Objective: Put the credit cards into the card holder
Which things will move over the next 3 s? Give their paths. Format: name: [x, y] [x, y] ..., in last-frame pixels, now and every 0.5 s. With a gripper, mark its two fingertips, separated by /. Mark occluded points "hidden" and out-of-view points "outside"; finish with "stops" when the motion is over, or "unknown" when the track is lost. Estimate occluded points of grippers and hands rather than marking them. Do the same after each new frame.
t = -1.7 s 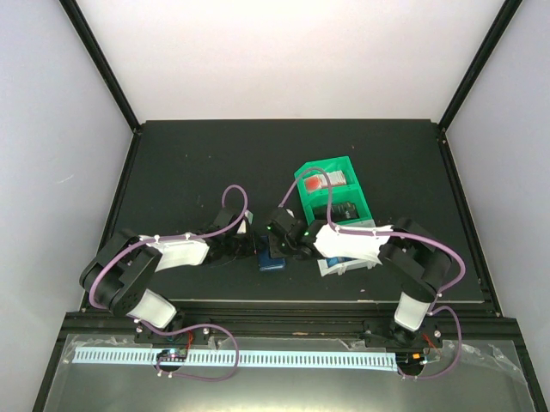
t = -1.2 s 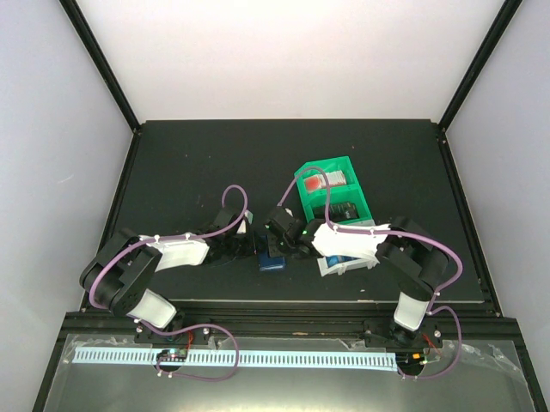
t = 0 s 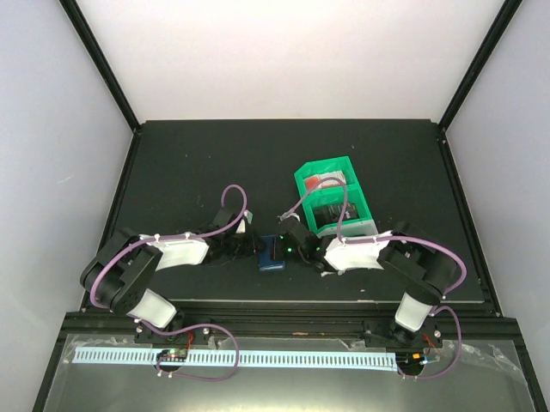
left gripper: [266, 248]/[266, 244] [266, 247]/[266, 244] [265, 247]/[265, 243] [264, 245]/[264, 242] [260, 240]/[260, 235] [232, 222]/[237, 200] [189, 226]/[188, 197]
right gripper: [272, 258]/[272, 249] [271, 261]/[272, 247] [270, 263]/[272, 247] [271, 262]/[273, 244] [284, 250]/[283, 234] [327, 231]/[324, 204] [379, 228]/[387, 199]

